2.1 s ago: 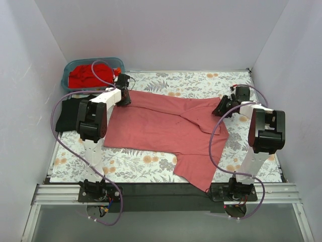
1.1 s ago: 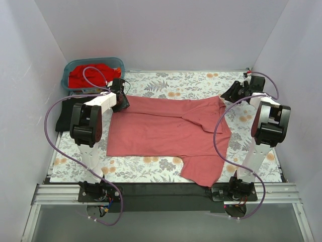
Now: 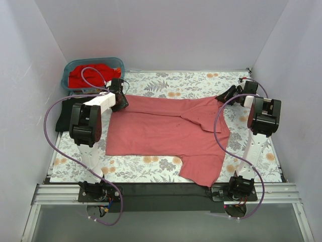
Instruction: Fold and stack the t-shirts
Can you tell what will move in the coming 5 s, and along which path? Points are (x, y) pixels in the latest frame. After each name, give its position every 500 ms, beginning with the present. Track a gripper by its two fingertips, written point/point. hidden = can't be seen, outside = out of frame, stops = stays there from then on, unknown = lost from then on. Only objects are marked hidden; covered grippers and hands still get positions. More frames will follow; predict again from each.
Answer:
robot's left gripper: (117, 110)/(124, 107) (116, 110)/(123, 107) (116, 110)/(123, 107) (116, 110)/(123, 107) (116, 110)/(123, 107) (116, 110)/(123, 107) (115, 112)/(124, 106) (114, 110)/(123, 105) (115, 110)/(125, 106) (115, 104)/(128, 99) (113, 132)/(127, 128)
robot's right gripper: (216, 98)/(216, 98) (220, 97)/(220, 97) (222, 92)/(224, 94) (217, 100)/(219, 102) (216, 106)/(216, 106) (220, 108)/(220, 108) (223, 99)/(226, 101) (211, 97)/(214, 99) (218, 96)/(221, 99) (211, 92)/(217, 93) (189, 120)/(192, 119)

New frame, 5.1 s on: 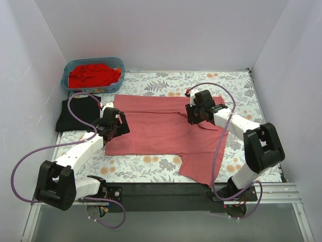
robot's right gripper: (189, 121)/(192, 120) (191, 121)/(194, 120) (193, 116)/(197, 115) (195, 114)/(199, 112) (197, 115)/(197, 115) (193, 117)/(193, 117) (193, 120)/(196, 119) (186, 120)/(189, 118) (186, 123)/(188, 121) stops

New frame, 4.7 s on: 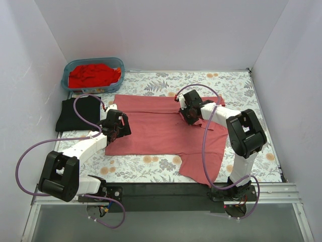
robot's left gripper: (114, 134)/(128, 130) (114, 134)/(128, 130) (114, 134)/(128, 130) (114, 134)/(128, 130) (115, 134)/(128, 130) (124, 130)/(137, 126) (163, 124)/(173, 122) (176, 128)/(183, 126) (180, 129)/(187, 127) (184, 129)/(185, 129) (183, 130)/(184, 129)
robot's right gripper: (188, 123)/(188, 123) (187, 125)/(187, 125) (186, 124)/(186, 124) (186, 125)/(186, 125) (182, 128)/(182, 128) (183, 122)/(187, 121) (216, 129)/(218, 131) (213, 130)/(215, 132) (211, 131)/(213, 133) (212, 131)/(212, 131) (216, 133)/(216, 133)

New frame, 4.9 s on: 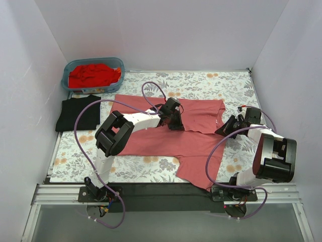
salmon-red t-shirt: (170, 135) (170, 135) (170, 135) (170, 135) (171, 134) (178, 128) (182, 123) stops
robot's left gripper: (184, 130)/(185, 129) (182, 130)/(183, 130) (181, 128)/(183, 128) (176, 128)/(183, 127) (148, 101)/(156, 99) (134, 108)/(142, 106) (139, 98)/(148, 95) (130, 106)/(142, 101) (117, 147)/(128, 142) (118, 145)/(126, 141) (119, 145)/(124, 143)
robot's right gripper: (216, 132)/(216, 132) (216, 135)/(216, 135) (216, 135)/(216, 135) (216, 134)/(219, 136) (210, 113)/(213, 115) (213, 108)/(215, 111) (223, 96)/(226, 98) (229, 102)/(236, 105) (220, 127)/(230, 129) (218, 128)/(228, 130) (220, 131)/(230, 133)

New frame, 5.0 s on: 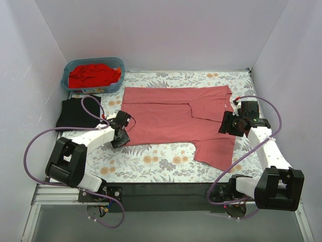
salmon-red t-shirt: (182, 122) (182, 122) (181, 122) (181, 123) (181, 123) (182, 124) (182, 118) (180, 114) stops
robot's left gripper: (119, 146)/(125, 143) (120, 145)/(121, 145) (120, 145)/(121, 145) (120, 145)/(121, 144) (120, 145)/(121, 144) (120, 142)/(121, 141) (119, 128)/(120, 127) (120, 122)/(121, 121) (120, 118)/(121, 117) stops
robot's right gripper: (219, 131)/(229, 133) (228, 135)/(236, 138) (231, 138)/(236, 141) (231, 138)/(236, 141) (233, 140)/(233, 140) (235, 143)/(235, 143) (236, 124)/(236, 124) (233, 116)/(233, 116) (232, 116)/(232, 116) stops

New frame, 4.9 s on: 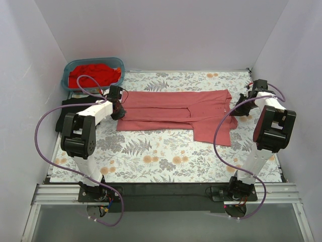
robot's left gripper: (120, 118)/(121, 117) (120, 119)/(121, 118) (119, 119)/(120, 118) (118, 119)/(120, 118) (112, 119)/(122, 113) (110, 122)/(122, 116) (113, 140)/(125, 135) (115, 137)/(125, 133) (115, 137)/(125, 133) (115, 138)/(125, 134) (110, 135)/(122, 128)
robot's right gripper: (231, 115)/(231, 115) (229, 114)/(229, 114) (228, 113)/(228, 113) (228, 112)/(228, 112) (226, 108)/(231, 111) (211, 137)/(218, 138) (211, 139)/(215, 139) (214, 127)/(214, 127) (208, 101)/(208, 101) (208, 95)/(210, 95) (219, 103)/(227, 106)

